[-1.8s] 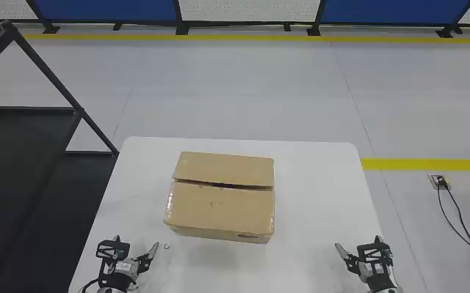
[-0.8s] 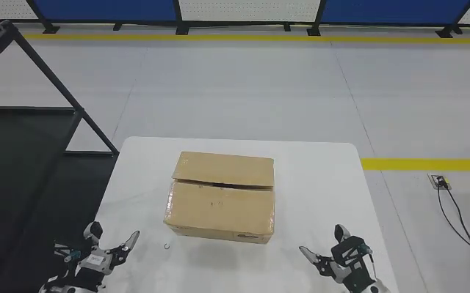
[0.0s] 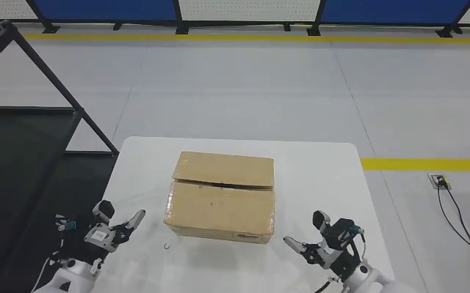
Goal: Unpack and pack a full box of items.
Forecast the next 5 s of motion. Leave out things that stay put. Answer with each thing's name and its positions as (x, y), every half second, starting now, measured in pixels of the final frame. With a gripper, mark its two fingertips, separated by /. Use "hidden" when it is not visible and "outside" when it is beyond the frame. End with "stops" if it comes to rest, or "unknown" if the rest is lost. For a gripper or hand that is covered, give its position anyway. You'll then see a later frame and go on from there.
robot's left gripper: (105, 203)/(146, 213) (112, 202)/(147, 212) (122, 197)/(151, 199) (128, 206)/(160, 206) (148, 207)/(181, 214) (132, 202)/(165, 203) (123, 199)/(151, 194) (140, 202)/(164, 207) (152, 220)/(175, 237) (155, 223)/(180, 236) (154, 222)/(179, 234)
robot's right gripper: (283, 242)/(317, 213) (281, 235)/(310, 209) (276, 228)/(293, 204) (272, 218)/(283, 196) (275, 215)/(284, 195) (274, 202)/(285, 188) (279, 208)/(279, 191) (289, 256)/(276, 220) (277, 276)/(270, 241) (280, 256)/(269, 228) (274, 219)/(259, 217)

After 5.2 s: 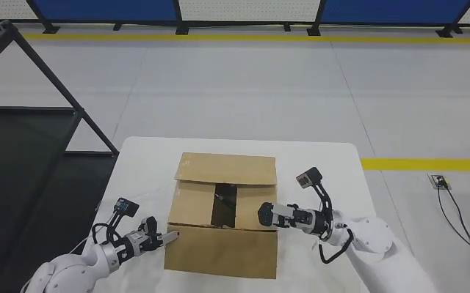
robot's left gripper: (154, 222)/(179, 234) (154, 222)/(179, 234) (154, 222)/(179, 234) (154, 222)/(179, 234) (154, 222)/(179, 234) (154, 222)/(179, 234) (154, 222)/(179, 234) (155, 222)/(180, 235) (132, 210)/(153, 217) (121, 207)/(141, 210) (117, 208)/(136, 210)
robot's right gripper: (274, 207)/(259, 212) (262, 181)/(258, 198) (263, 157)/(259, 177) (258, 122)/(257, 145) (259, 118)/(259, 141) (258, 109)/(263, 135) (249, 116)/(260, 143) (244, 113)/(252, 140) (215, 150)/(229, 169) (208, 161)/(223, 181) (204, 152)/(212, 176)

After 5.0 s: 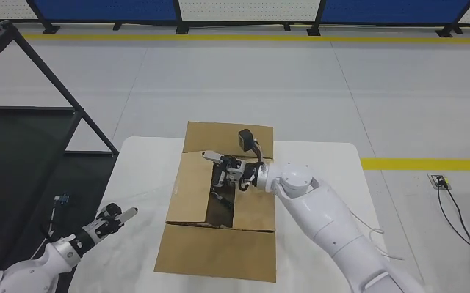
robot's left gripper: (117, 208)/(136, 210) (112, 210)/(132, 209) (109, 212)/(127, 210) (101, 211)/(122, 207) (87, 211)/(104, 207) (105, 212)/(126, 208) (107, 214)/(133, 208) (109, 216)/(135, 209) (111, 217)/(137, 210) (108, 217)/(135, 210) (106, 217)/(132, 210)
robot's right gripper: (204, 152)/(212, 176) (186, 141)/(192, 166) (183, 141)/(190, 166) (159, 143)/(172, 168) (138, 151)/(159, 173) (133, 154)/(154, 176) (147, 138)/(156, 155) (159, 135)/(166, 152) (163, 134)/(169, 151) (167, 134)/(172, 151) (149, 157)/(169, 174)

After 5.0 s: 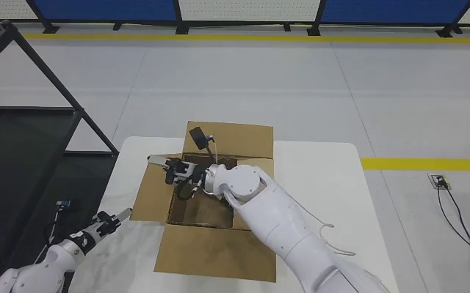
robot's left gripper: (106, 217)/(132, 210) (104, 214)/(127, 208) (100, 213)/(122, 207) (100, 214)/(122, 208) (99, 215)/(119, 208) (99, 215)/(119, 208) (99, 214)/(120, 207) (99, 215)/(119, 208) (99, 212)/(116, 204) (87, 190)/(98, 197) (141, 179)/(159, 191)
robot's right gripper: (149, 157)/(169, 174) (141, 169)/(169, 184) (139, 170)/(169, 184) (133, 165)/(160, 180) (129, 169)/(160, 182) (129, 169)/(161, 181) (127, 163)/(157, 176) (132, 153)/(156, 166) (141, 144)/(160, 158) (162, 141)/(172, 147) (230, 162)/(231, 157)

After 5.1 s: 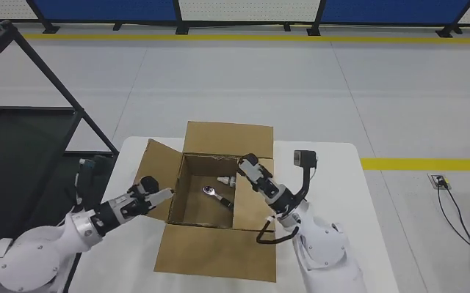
robot's left gripper: (154, 182)/(172, 192) (170, 190)/(187, 197) (219, 188)/(240, 182) (235, 191)/(259, 182) (241, 179)/(258, 170) (253, 173)/(275, 168) (281, 171)/(308, 165) (285, 166)/(312, 158) (227, 136)/(240, 131) (178, 145)/(185, 147) (147, 139)/(141, 134)
robot's right gripper: (241, 164)/(242, 159) (256, 161)/(252, 158) (317, 197)/(297, 184) (325, 201)/(304, 188) (316, 204)/(297, 189) (310, 216)/(293, 197) (314, 244)/(293, 214) (294, 212)/(289, 199) (303, 202)/(301, 203) (302, 202)/(301, 206) (306, 201)/(305, 207)

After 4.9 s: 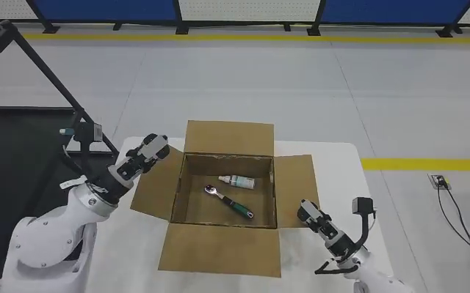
robot's left gripper: (163, 141)/(165, 139) (106, 146)/(86, 137) (106, 146)/(86, 137) (106, 146)/(86, 137) (106, 147)/(85, 137) (93, 162)/(68, 153) (99, 164)/(76, 155) (82, 168)/(55, 157) (69, 175)/(37, 163) stops
robot's right gripper: (303, 202)/(303, 207) (297, 201)/(299, 209) (289, 204)/(292, 212) (287, 203)/(291, 211) (258, 207)/(276, 201) (187, 209)/(227, 188) (182, 202)/(223, 185) (191, 211)/(222, 178) (202, 208)/(231, 178) (209, 209)/(235, 179) (217, 206)/(233, 186)

